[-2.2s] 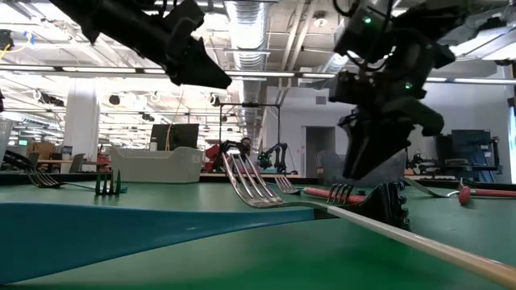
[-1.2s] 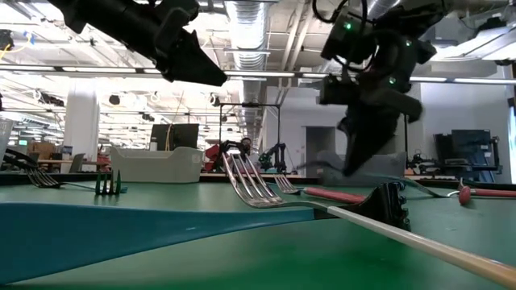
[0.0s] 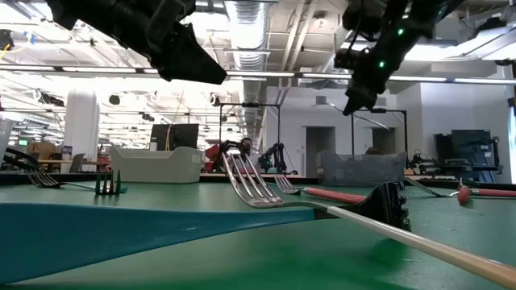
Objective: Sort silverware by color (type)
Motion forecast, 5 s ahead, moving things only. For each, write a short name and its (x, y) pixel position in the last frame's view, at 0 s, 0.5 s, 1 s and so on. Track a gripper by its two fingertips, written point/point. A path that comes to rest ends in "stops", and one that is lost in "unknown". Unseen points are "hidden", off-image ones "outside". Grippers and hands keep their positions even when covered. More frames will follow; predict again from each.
dark metal fork: (357, 115) (363, 141) hidden hidden hidden hidden hidden hidden hidden hidden hidden
red-handled fork: (321, 193) (321, 193) (321, 193) (321, 193) (321, 193) (321, 193) (321, 193) (321, 193) (321, 193) (336, 189) (311, 138)
robot's left gripper: (222, 81)/(225, 77) (220, 85)/(222, 82) (215, 89)/(220, 86) (214, 86)/(220, 85) (213, 91)/(218, 89) (209, 95)/(215, 94) (208, 96)/(214, 95) (201, 105)/(206, 106) (200, 106)/(206, 107) (204, 111)/(210, 111) (231, 113)/(236, 112)
robot's right gripper: (345, 112)/(346, 112) (355, 143)/(356, 142) (353, 146)/(356, 143) (341, 130)/(345, 130) (339, 125)/(343, 128) (322, 120)/(328, 123) (299, 111)/(307, 114) (304, 154)/(312, 158) (298, 189)/(308, 191) (311, 195)/(313, 194) (291, 135)/(292, 135)

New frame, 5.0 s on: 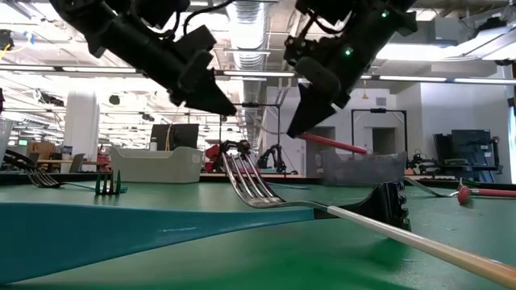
red-handled fork: (311, 138) (301, 134) (300, 119) (301, 115) (307, 135) (316, 179) (324, 186) (328, 185) (327, 165) (313, 126) (306, 118)
thin blue-handled fork: (282, 186) (282, 186) (282, 186) (282, 186) (282, 186) (282, 186) (282, 186) (257, 186) (210, 187) (185, 188) (185, 188)
robot's left gripper: (231, 113)/(236, 112) (234, 104)/(241, 102) (246, 98)/(252, 92) (246, 101)/(252, 93) (246, 103)/(251, 97) (247, 102)/(252, 95) (245, 106)/(250, 99) (238, 116)/(243, 111) (240, 115)/(245, 110) (254, 80)/(253, 80) (251, 77)/(251, 83)
robot's right gripper: (291, 135)/(292, 135) (283, 129)/(284, 129) (287, 117)/(288, 115) (287, 113)/(288, 112) (286, 103)/(287, 102) (288, 103)/(288, 102) (316, 168)/(329, 165) (317, 194)/(328, 191) (315, 154)/(316, 152) (303, 124)/(304, 124) (287, 106)/(288, 108)

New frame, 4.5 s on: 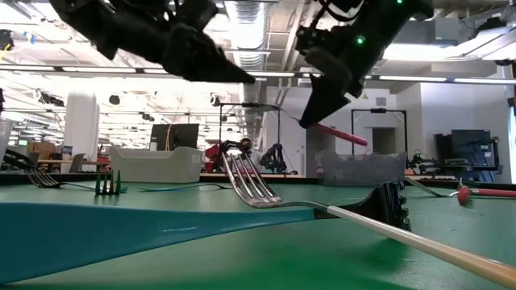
red-handled fork: (313, 126) (306, 118) (300, 110) (271, 109) (184, 115) hidden hidden hidden hidden hidden hidden
robot's left gripper: (254, 80)/(253, 80) (251, 77)/(251, 83) (247, 90)/(246, 92) (223, 100)/(223, 100) (145, 94)/(145, 94) (130, 117)/(130, 117) (126, 118)/(130, 124) (196, 88)/(199, 85) (210, 76)/(212, 70) (212, 55)/(213, 47) (207, 72)/(209, 64)
robot's right gripper: (303, 124)/(304, 124) (287, 106)/(288, 108) (284, 103)/(286, 105) (282, 102)/(287, 107) (289, 104)/(297, 111) (288, 105)/(296, 111) (305, 115)/(311, 120) (419, 142)/(420, 139) (476, 130)/(480, 127) outside outside

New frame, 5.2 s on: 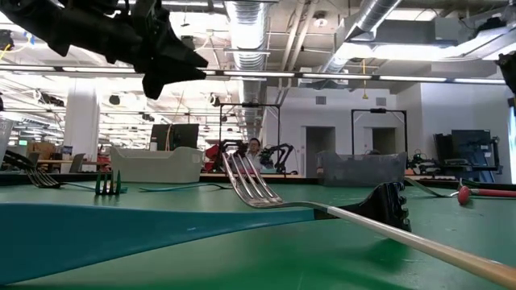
orange-handled fork: hidden hidden hidden hidden hidden hidden hidden hidden hidden (456, 154) (468, 196)
black fork: hidden hidden hidden hidden hidden hidden hidden hidden hidden (463, 161) (481, 207)
robot's left gripper: (206, 74)/(207, 65) (197, 16)/(194, 6) (193, 117)/(196, 113) (194, 81)/(186, 73) (200, 85)/(197, 79) (199, 91)/(196, 85) (199, 91)/(196, 88) (199, 97)/(196, 95) (199, 97)/(196, 94) (204, 84)/(202, 79) (202, 90)/(201, 85)
robot's right gripper: outside outside (375, 133)/(385, 140) (341, 102)/(342, 118) (379, 171)/(372, 193) outside outside outside outside (487, 169)/(487, 170) outside

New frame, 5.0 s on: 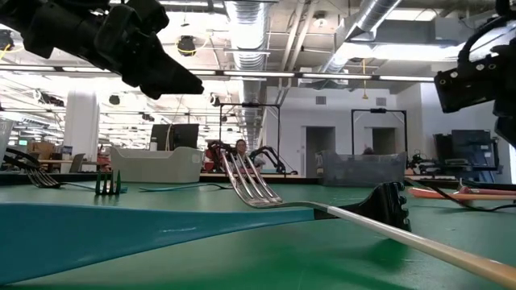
orange-handled fork: (468, 196) (468, 200) (468, 201) (397, 153) (316, 97) (258, 90) (205, 96) (71, 62) hidden (3, 82) hidden
robot's left gripper: (202, 90)/(201, 85) (202, 90)/(201, 85) (201, 94)/(199, 90) (205, 85)/(204, 80) (241, 68)/(239, 62) (252, 50)/(253, 41) (246, 50)/(246, 50) (88, 21)/(88, 21) outside outside outside
robot's right gripper: outside outside/(514, 196) (494, 207)/(495, 205) (424, 158)/(424, 158) (291, 85)/(291, 85) (264, 60)/(264, 60) (260, 57)/(262, 59) (257, 74)/(263, 81) (260, 81)/(266, 87) (261, 83)/(266, 89) (261, 88)/(267, 93)

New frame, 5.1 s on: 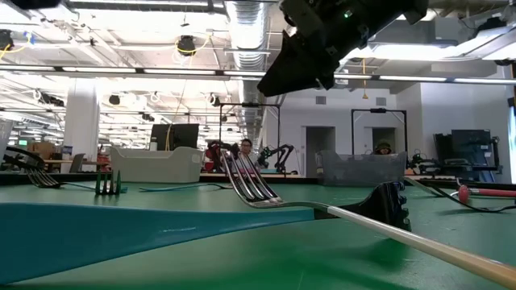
orange-handled fork: hidden (62, 66) hidden hidden hidden (4, 176) (9, 176) stops
clear plastic bin: (3, 143) (3, 143) (3, 143) (3, 143) (3, 143) (14, 151) (20, 154) stops
robot's left gripper: outside (36, 47)/(36, 47) outside outside outside outside outside outside (106, 93)/(104, 89) (181, 105)/(182, 99) (190, 112)/(196, 108)
robot's right gripper: (261, 88)/(267, 93) (262, 89)/(268, 94) (262, 90)/(268, 95) (260, 90)/(266, 95) (260, 91)/(265, 96) (259, 92)/(265, 97) (259, 91)/(265, 97) (260, 91)/(265, 97) (268, 104)/(275, 109) (289, 108)/(296, 112) (270, 147)/(278, 150)

